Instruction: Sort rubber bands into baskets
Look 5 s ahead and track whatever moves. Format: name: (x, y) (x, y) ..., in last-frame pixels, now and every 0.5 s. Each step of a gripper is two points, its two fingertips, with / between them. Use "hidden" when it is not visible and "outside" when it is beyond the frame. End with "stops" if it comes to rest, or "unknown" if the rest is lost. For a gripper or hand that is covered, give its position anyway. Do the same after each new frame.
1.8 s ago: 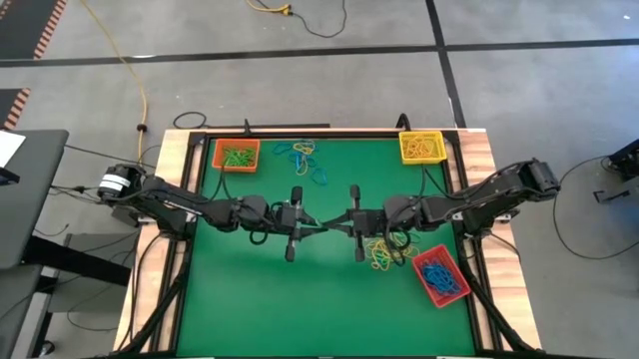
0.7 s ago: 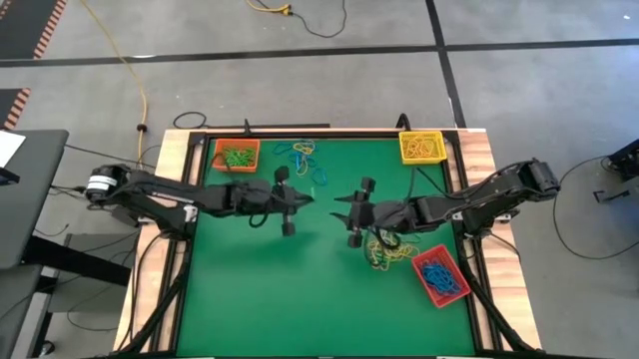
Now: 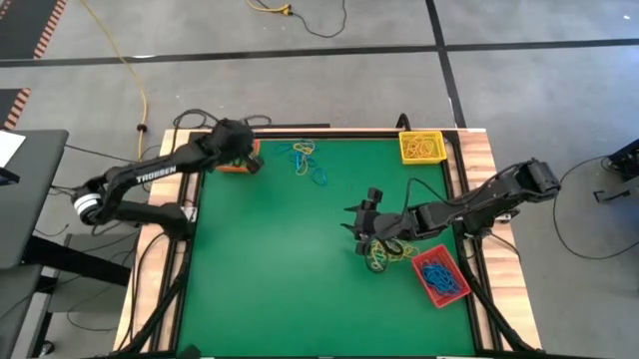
robot's left gripper: (252, 142)/(252, 142) (239, 153)/(239, 153) (241, 149)/(246, 152) (276, 171)/(279, 177) (303, 203)/(304, 211) (304, 220)/(305, 229) (298, 234)/(299, 243) (294, 237)/(294, 245) stops
robot's right gripper: (341, 224)/(344, 210) (343, 231)/(345, 217) (342, 229)/(345, 215) (343, 220)/(347, 206) (334, 219)/(338, 207) (329, 209)/(333, 197) (320, 195)/(325, 184) (317, 187)/(322, 177) (318, 186)/(323, 176) (321, 185)/(324, 180) (323, 183)/(323, 183)

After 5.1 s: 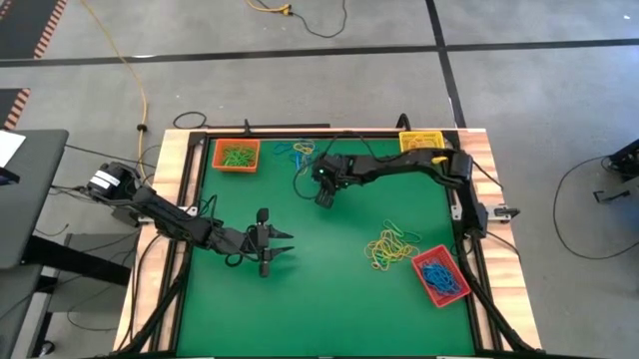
robot's left gripper: (293, 238)/(294, 247) (293, 238)/(294, 247) (293, 238)/(294, 247) (293, 238)/(294, 247) (293, 238)/(294, 247) (294, 232)/(295, 240) (296, 223)/(297, 232) stops
robot's right gripper: (322, 184)/(322, 184) (325, 189)/(325, 189) (337, 203)/(337, 203) (365, 221)/(365, 220) (401, 242)/(401, 242) (435, 267)/(435, 267) (456, 270)/(457, 269) (454, 267)/(454, 267) (443, 267)/(450, 261) (438, 271)/(449, 260) (410, 258)/(419, 244)

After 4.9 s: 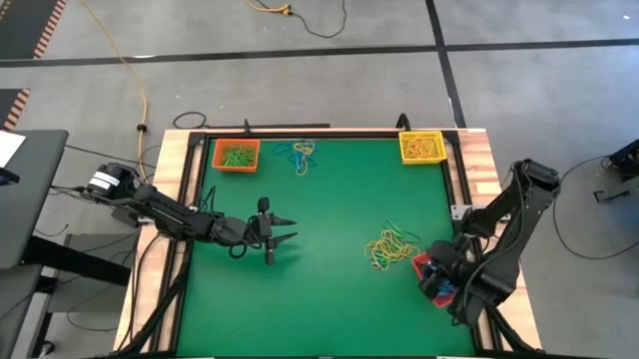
robot's left gripper: (296, 224)/(298, 232) (294, 199)/(297, 207) (285, 162)/(290, 167) (281, 153)/(285, 158) (278, 148)/(282, 152) (276, 155)/(278, 157) (279, 157)/(279, 157) (266, 150)/(266, 150) (252, 140)/(252, 140) (238, 149)/(238, 149) (231, 161)/(231, 161)
robot's right gripper: (417, 262)/(427, 249) (381, 239)/(390, 225) (363, 223)/(372, 211) stops

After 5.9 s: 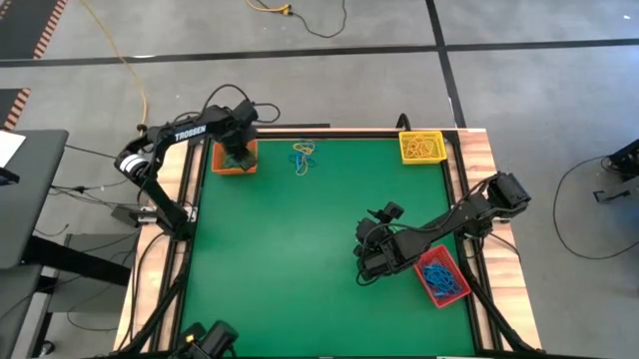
blue rubber band: hidden hidden hidden hidden hidden (315, 245) (315, 254) (315, 260) stops
robot's left gripper: (238, 155)/(241, 159) (238, 155)/(242, 158) (239, 154)/(239, 154) (255, 155)/(255, 155) (299, 200)/(299, 200) (313, 243)/(313, 243) (313, 258)/(313, 258) (315, 261)/(315, 261) stops
robot's right gripper: (360, 221)/(369, 209) (360, 221)/(369, 209) (360, 220)/(369, 208) (360, 221)/(369, 209) (351, 233)/(359, 219) (332, 259)/(334, 242) (321, 271)/(320, 252) (317, 263)/(317, 251) (317, 261)/(316, 250) (318, 266)/(316, 255) (317, 260)/(317, 259)

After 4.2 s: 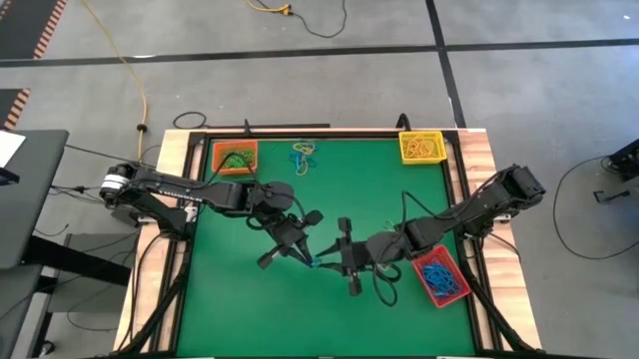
blue rubber band: (316, 262) (316, 262) (322, 259) (348, 255) hidden (430, 277) (431, 279) (431, 278) stops
robot's left gripper: (312, 266)/(312, 266) (314, 265)/(314, 265) (315, 261)/(314, 261) (314, 243)/(308, 254) (311, 242)/(306, 253) (311, 241)/(307, 252) (310, 242)/(307, 253) (310, 244)/(306, 256) (310, 240)/(307, 252) (309, 205)/(311, 216) (313, 209)/(313, 220)
robot's right gripper: (318, 264)/(316, 255) (317, 264)/(316, 256) (320, 259)/(320, 259) (362, 257)/(362, 257) (427, 263)/(427, 263) (446, 271)/(447, 270) (447, 275)/(449, 271) (439, 275)/(446, 265) (420, 264)/(426, 252) (388, 245)/(393, 232) (386, 256)/(389, 244)

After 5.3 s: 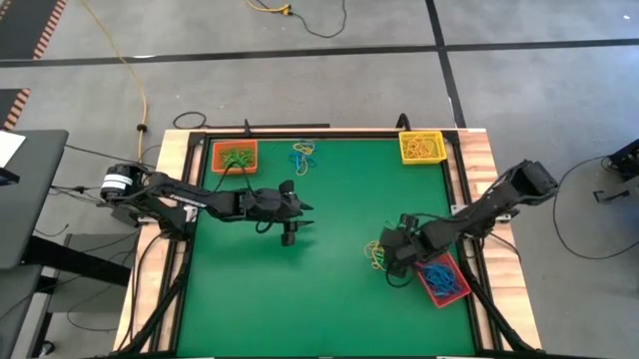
yellow rubber band: (375, 249) (371, 249) (371, 249) (371, 250) (371, 251) (371, 251) (371, 251) (370, 248) (368, 242) (363, 238) (361, 238)
robot's left gripper: (313, 210)/(313, 222) (313, 212)/(313, 223) (313, 217)/(313, 228) (312, 223)/(312, 235) (312, 223)/(312, 234) (312, 224)/(311, 235) (312, 224)/(311, 236) (312, 224)/(311, 236) (311, 224)/(311, 235) (313, 226)/(313, 237) (320, 228)/(320, 239)
robot's right gripper: (387, 252)/(390, 241) (381, 244)/(381, 244) (378, 241)/(379, 238) (377, 247)/(379, 238) (378, 245)/(379, 240) (373, 243)/(373, 243) (379, 248)/(380, 240) (378, 245)/(378, 245) (377, 240)/(377, 237) stops

